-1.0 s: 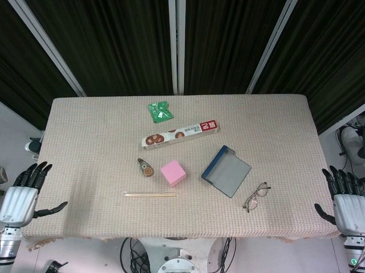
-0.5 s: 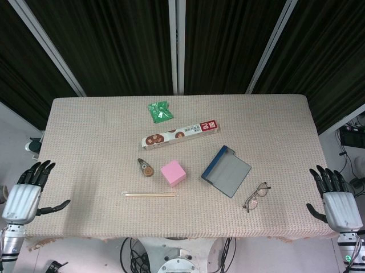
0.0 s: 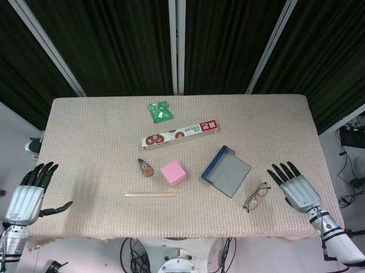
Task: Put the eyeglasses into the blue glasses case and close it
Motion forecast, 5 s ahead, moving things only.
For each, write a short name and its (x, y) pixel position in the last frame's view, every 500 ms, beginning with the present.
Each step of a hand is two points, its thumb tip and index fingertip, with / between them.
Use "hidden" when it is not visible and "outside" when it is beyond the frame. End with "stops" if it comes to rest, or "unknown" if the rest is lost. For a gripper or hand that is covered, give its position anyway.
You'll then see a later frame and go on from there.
thin-framed eyeglasses: (257, 197) (257, 197) (257, 197) (256, 197) (255, 197) (252, 195) (237, 184) (224, 172) (221, 171) stops
left robot hand: (72, 202)/(58, 165) (72, 202)/(58, 165) (69, 204)/(56, 165) (65, 204)/(54, 166) (62, 205)/(53, 167) (61, 206)/(53, 168) (60, 205)/(51, 168) (56, 205)/(46, 168) (54, 206)/(43, 169) (56, 207)/(46, 169) (56, 208)/(46, 171)
right robot hand: (286, 198)/(267, 170) (267, 200)/(255, 183) (260, 198)/(252, 187) (257, 198)/(252, 189) (255, 195)/(252, 190) (253, 192)/(251, 189) (240, 182)/(238, 179) (226, 170)/(224, 167) (223, 168)/(220, 164) (222, 170)/(210, 155) (237, 182)/(220, 160)

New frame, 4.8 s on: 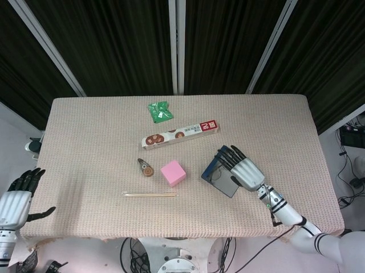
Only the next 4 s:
thin-framed eyeglasses: (221, 169) (221, 169) (220, 168) (216, 163) (212, 161) (210, 160) (237, 174) (236, 177) (236, 180)
blue glasses case: (226, 171) (226, 171) (225, 170) (219, 167) (215, 163) (212, 159) (236, 173) (236, 177) (236, 180)
right robot hand: (232, 177)/(215, 156) (246, 188)/(228, 166) (239, 185)/(222, 165) (231, 183)/(218, 168) (225, 177)/(217, 168) (220, 171)/(216, 168) (249, 177)/(246, 175) (244, 178)/(242, 174) (241, 179)/(238, 173)

